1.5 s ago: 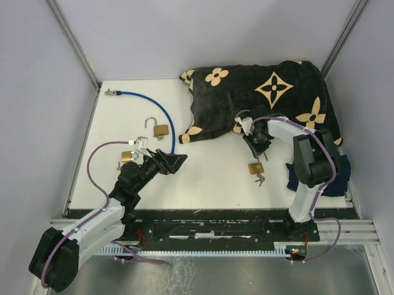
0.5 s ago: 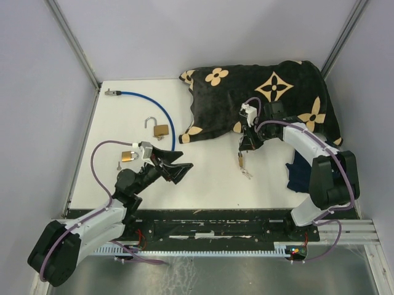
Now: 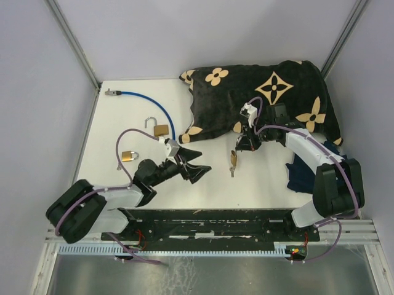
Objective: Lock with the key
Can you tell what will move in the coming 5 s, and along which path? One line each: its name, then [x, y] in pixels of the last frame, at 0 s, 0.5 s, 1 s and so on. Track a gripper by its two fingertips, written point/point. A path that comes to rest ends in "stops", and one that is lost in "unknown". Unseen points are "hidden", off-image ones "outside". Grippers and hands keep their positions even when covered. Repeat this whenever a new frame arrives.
brass padlock with long shackle: [235, 155] [235, 156] [235, 157] [235, 157] [235, 157] [231, 159] [225, 167] [221, 175] [219, 180] stops
small silver keys on ring: [232, 171] [231, 171] [230, 171] [230, 171] [230, 171] [228, 173] [221, 180] [215, 188] [212, 194] stops
robot's left gripper: [202, 153]/[210, 166] [218, 145]/[227, 153] [228, 148]/[235, 153] [233, 151]/[237, 155] [237, 154]/[238, 155] [236, 157]/[236, 157] [227, 166]/[227, 166] [219, 182]/[219, 182] stops
robot's right gripper: [237, 148]/[237, 148] [235, 149]/[235, 149] [235, 149]/[235, 149] [235, 150]/[235, 150] [235, 150]/[235, 150] [234, 151]/[235, 149] [237, 155]/[238, 147] [236, 172]/[232, 154] [232, 184]/[225, 171] [229, 181]/[225, 174] [227, 179]/[226, 176]

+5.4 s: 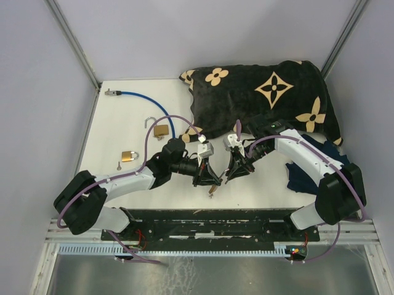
brass padlock with long shackle: [218, 183] [218, 183] [219, 183] [221, 181] [222, 177] [223, 171] [222, 167] [222, 165] [223, 164] [221, 166] [218, 169]
small silver keys on ring: [211, 195] [211, 196] [212, 196] [213, 193] [214, 190] [216, 183] [212, 178] hidden hidden hidden hidden
robot's left gripper: [221, 183]/[221, 183] [221, 184]/[221, 184] [221, 183]/[221, 183] [216, 170]/[218, 184] [206, 164]/[212, 180] [208, 164]/[214, 181] [211, 163]/[219, 178] [216, 162]/[223, 173] [222, 163]/[225, 169] [222, 169]/[223, 172] [219, 175]/[219, 177]
robot's right gripper: [227, 179]/[226, 176] [227, 179]/[225, 174] [226, 177]/[226, 177] [228, 175]/[228, 175] [229, 171]/[229, 171] [231, 164]/[231, 164] [230, 159]/[230, 159] [230, 159]/[230, 159] [229, 158]/[229, 158] [229, 158]/[229, 158] [225, 163]/[225, 163]

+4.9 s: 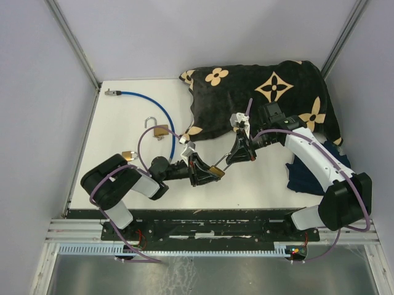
brass padlock with long shackle: [219, 168] [216, 171] [215, 173] [214, 175] [214, 174] [214, 173] [213, 173] [213, 172] [214, 171] [219, 171] [221, 169]
small silver keys on ring: hidden [202, 187] hidden hidden hidden [201, 192] hidden hidden hidden [207, 180] [209, 178]
robot's left gripper: [220, 174]/[220, 176] [216, 176]/[216, 178] [215, 178]/[215, 180] [214, 179]/[215, 182] [213, 177]/[214, 180] [213, 178]/[214, 180] [213, 178]/[214, 180] [213, 177]/[214, 179] [213, 176]/[214, 178] [207, 161]/[212, 172] [201, 155]/[209, 168]

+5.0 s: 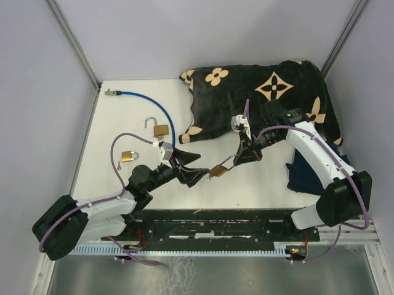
brass padlock with long shackle: [221, 168] [221, 166] [219, 164] [216, 162] [214, 162] [215, 163] [214, 165] [214, 167] [213, 168] [212, 170] [214, 172]
small silver keys on ring: [209, 178] [209, 175] hidden hidden hidden hidden hidden [202, 183] [201, 185] stops
robot's left gripper: [201, 155]/[209, 168] [201, 155]/[208, 168] [199, 154]/[207, 169] [204, 155]/[211, 171] [214, 160]/[217, 168] [217, 167]/[217, 169] [217, 171]/[217, 173] [216, 170]/[216, 173] [214, 170]/[214, 172] [214, 175]/[215, 177] [215, 177]/[215, 179]
robot's right gripper: [234, 162]/[234, 162] [234, 160]/[234, 160] [233, 157]/[233, 157] [228, 157]/[228, 157] [227, 157]/[227, 157] [228, 158]/[228, 158] [226, 161]/[226, 161] [225, 162]/[225, 162] [222, 162]/[222, 162] [222, 166]/[222, 166] [223, 168]/[223, 168]

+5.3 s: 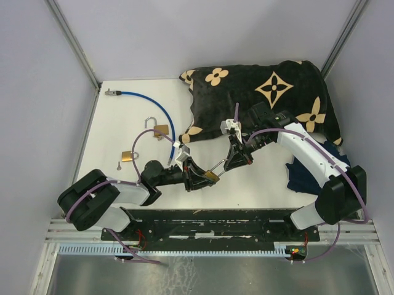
brass padlock with long shackle: [214, 173] [214, 173] [213, 172] [213, 173] [213, 173] [212, 173] [210, 172] [208, 172] [207, 170] [206, 168] [205, 167]
small silver keys on ring: [202, 187] hidden hidden hidden [202, 189] [201, 188] [200, 187] [198, 186] [197, 185] [196, 184] [195, 179]
robot's left gripper: [215, 178]/[216, 180] [215, 179]/[216, 181] [213, 178]/[213, 180] [213, 176]/[214, 179] [214, 178]/[214, 180] [213, 175]/[214, 178] [211, 176]/[211, 179] [209, 175]/[209, 177] [208, 173]/[208, 175] [208, 172]/[209, 173] [207, 169]/[207, 171]
robot's right gripper: [224, 169]/[224, 169] [223, 169]/[223, 169] [222, 169]/[222, 169] [222, 168]/[222, 168] [222, 170]/[222, 170] [220, 168]/[220, 168] [217, 170]/[217, 170] [214, 169]/[214, 169] [212, 167]/[212, 167] stops

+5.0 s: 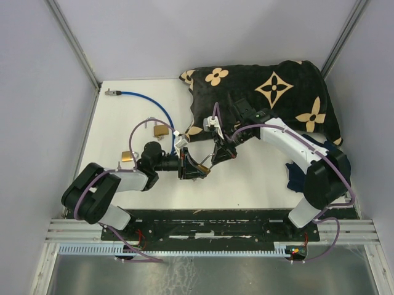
brass padlock with long shackle: [205, 167] [207, 168] [208, 169] [209, 171] [206, 174] [206, 173] [205, 174] [202, 181] [203, 184] [210, 178] [215, 174]
small silver keys on ring: [195, 179] [197, 181] hidden hidden hidden hidden hidden hidden hidden hidden [205, 183]
robot's left gripper: [207, 169]/[207, 171] [210, 170]/[211, 172] [212, 158]/[212, 161] [213, 168]/[214, 171] [207, 177]/[208, 180] [207, 176]/[208, 179] [205, 166]/[208, 175] [194, 161]/[200, 172] [188, 160]/[195, 170] [191, 169]/[198, 176] [204, 169]/[212, 183]
robot's right gripper: [211, 165]/[211, 165] [211, 165]/[211, 165] [212, 154]/[212, 154] [212, 166]/[212, 166] [206, 175]/[206, 175] [206, 174]/[206, 174] [206, 174]/[206, 174] [210, 177]/[210, 177] [215, 182]/[215, 182] [220, 174]/[220, 174] [222, 170]/[222, 170]

